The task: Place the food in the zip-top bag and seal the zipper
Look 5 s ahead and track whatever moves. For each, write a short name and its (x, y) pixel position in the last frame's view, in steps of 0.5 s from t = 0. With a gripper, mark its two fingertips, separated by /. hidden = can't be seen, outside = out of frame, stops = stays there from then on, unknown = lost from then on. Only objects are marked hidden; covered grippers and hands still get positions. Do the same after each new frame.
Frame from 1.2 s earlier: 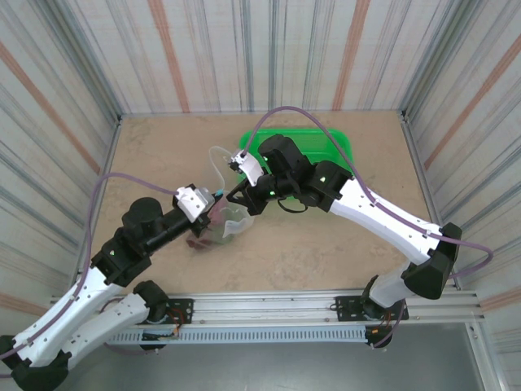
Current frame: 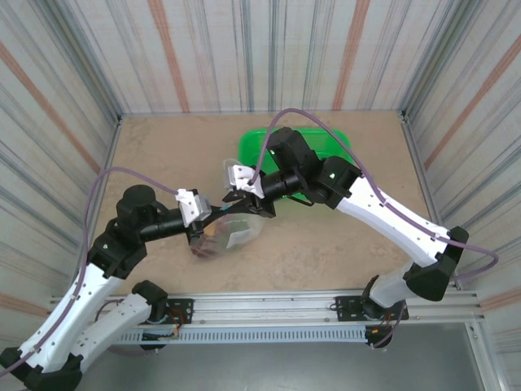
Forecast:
clear zip-top bag of toy food: (229, 220) (229, 220) (228, 222) (229, 218) (230, 215) (233, 212) (236, 210) (236, 209) (233, 203) (230, 196) (223, 194)
robot's left gripper: (228, 211)/(228, 211) (226, 211)/(226, 211) (221, 204)/(221, 204) (215, 194)/(215, 194) (210, 191)/(210, 191) (199, 188)/(199, 189) (199, 187)/(199, 187) (196, 180)/(196, 180) (194, 177)/(194, 177) (179, 170)/(179, 170) (172, 167)/(172, 167)
robot's right gripper: (227, 212)/(226, 202) (226, 209)/(225, 207) (221, 202)/(221, 201) (224, 191)/(224, 190) (245, 186)/(245, 185) (256, 186)/(256, 184) (263, 184)/(264, 183) (261, 181)/(261, 180) (260, 179)/(261, 178) (280, 179)/(281, 177) (273, 196)/(274, 195)

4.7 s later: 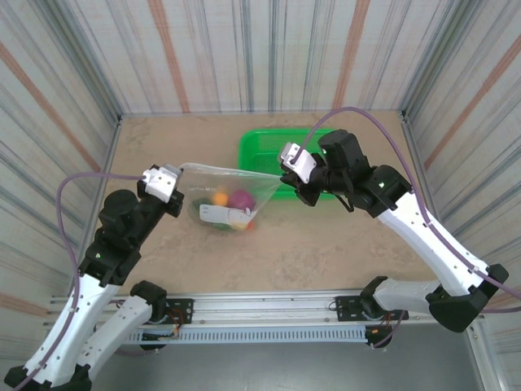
clear zip-top bag of toy food: (229, 193) (220, 198) (218, 212) (237, 230) stops
green plastic basket: (296, 162) (296, 162) (296, 162) (296, 162) (296, 162) (296, 162) (294, 161) (290, 159) (288, 158) stops
robot's left gripper: (179, 170)/(179, 170) (165, 156)/(165, 156) (250, 174)/(250, 174) (288, 206)/(292, 212) (201, 144)/(230, 159) (151, 178)/(182, 181) (149, 194)/(178, 193) (156, 192)/(183, 191) (165, 179)/(191, 182) stops
robot's right gripper: (284, 179)/(285, 178) (253, 214)/(253, 212) (275, 224)/(288, 212) (320, 181)/(338, 180) (356, 155)/(389, 164) (365, 181)/(395, 183) (356, 194)/(382, 199) (347, 183)/(372, 185) (345, 179)/(371, 181) stops

